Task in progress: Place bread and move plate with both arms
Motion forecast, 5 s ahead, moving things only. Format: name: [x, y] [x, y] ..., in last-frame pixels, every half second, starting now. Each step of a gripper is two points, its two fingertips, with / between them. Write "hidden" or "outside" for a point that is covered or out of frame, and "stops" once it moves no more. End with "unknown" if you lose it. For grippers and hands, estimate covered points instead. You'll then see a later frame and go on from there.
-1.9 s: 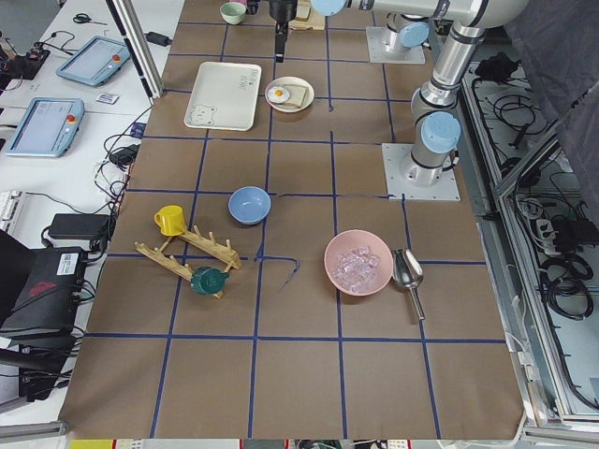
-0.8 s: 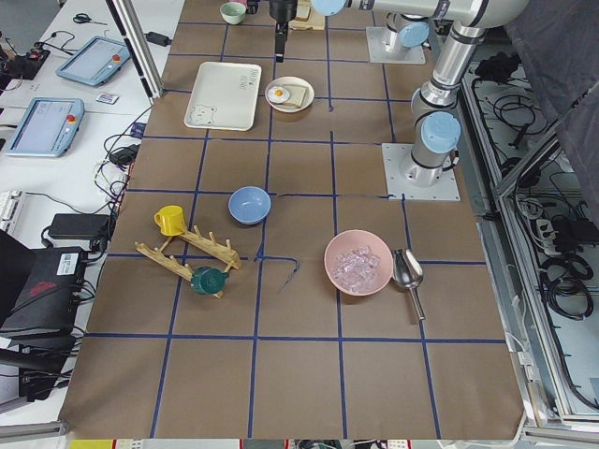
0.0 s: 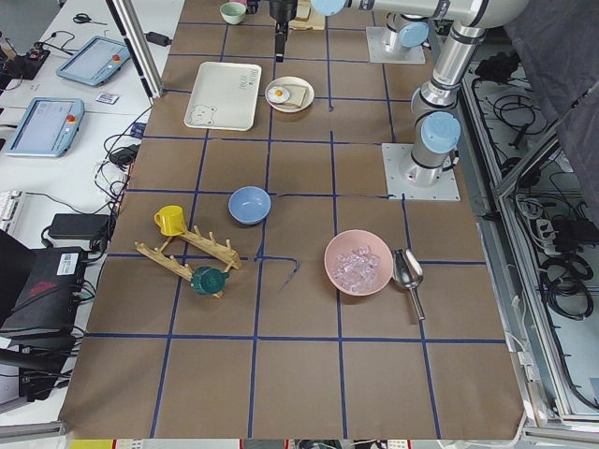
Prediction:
robot's right gripper: outside outside outside outside outside outside [283, 14]/[286, 1] [287, 19]/[289, 5] [294, 23]/[296, 11] stops

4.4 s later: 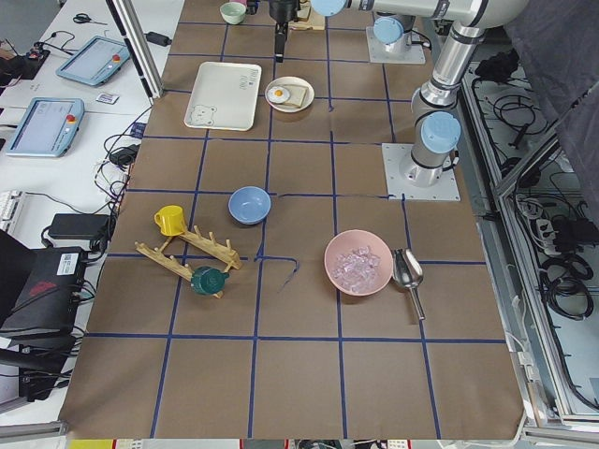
brown-crusted bread slice: [299, 11] [299, 9] [299, 7] [299, 6] hidden hidden [281, 43] [288, 71] [289, 77] stops
robot's right gripper: [295, 23]/[297, 11] [296, 22]/[297, 13] [296, 16]/[296, 14] [295, 7]/[295, 6] outside [279, 7]/[279, 5] [282, 53]/[283, 51] [290, 75]/[291, 73] stops

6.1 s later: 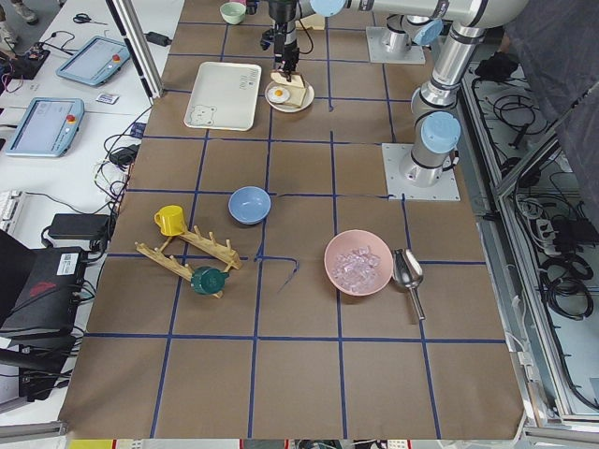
brown-crusted bread slice: [287, 80] [287, 84] [287, 88] [287, 89] [287, 89] [287, 89] [287, 89] [282, 88] [265, 84] [248, 80] [227, 85]
round cream plate: [289, 94] [289, 94] [289, 94] [289, 94] [289, 94] [289, 94] [289, 94] [283, 93] [267, 88] [250, 84] [229, 90]
fried egg: [278, 94] [278, 94] [278, 94] [278, 94] [278, 94] [278, 94] [278, 94] [272, 93] [255, 89] [238, 86] [218, 92]
robot's left gripper: [279, 63]/[281, 44] [279, 63]/[281, 45] [280, 63]/[281, 45] [283, 75]/[283, 57] [289, 103]/[285, 84] [296, 115]/[291, 97] [297, 119]/[293, 106] [295, 114]/[295, 113] [283, 107]/[283, 107] [255, 100]/[255, 99] [232, 104]/[231, 103]
robot's right gripper: [289, 83]/[293, 77] [282, 82]/[289, 73] [269, 70]/[278, 57] [263, 40]/[268, 27] [268, 9]/outside outside stops

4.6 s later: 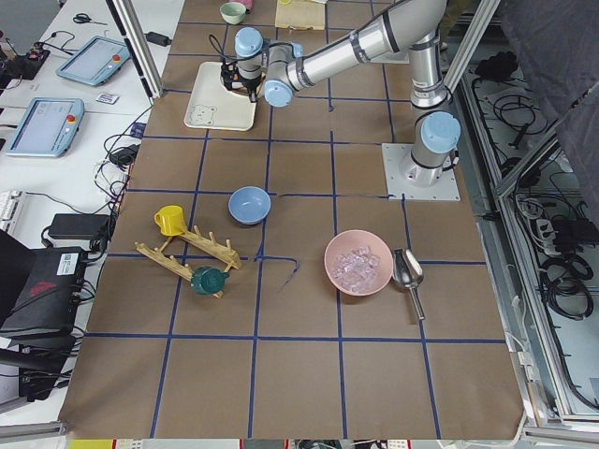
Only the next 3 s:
brown-crusted bread slice: [245, 80] [224, 86] stops
round cream plate: [247, 83] [226, 91] stops
fried egg: [236, 85] [215, 94] stops
robot's left gripper: [251, 100]/[251, 99] [230, 105]/[230, 104] [232, 111]/[232, 110] [239, 111]/[235, 99] [254, 92]/[247, 72] [282, 68]/[276, 49] [296, 71]/[295, 52]

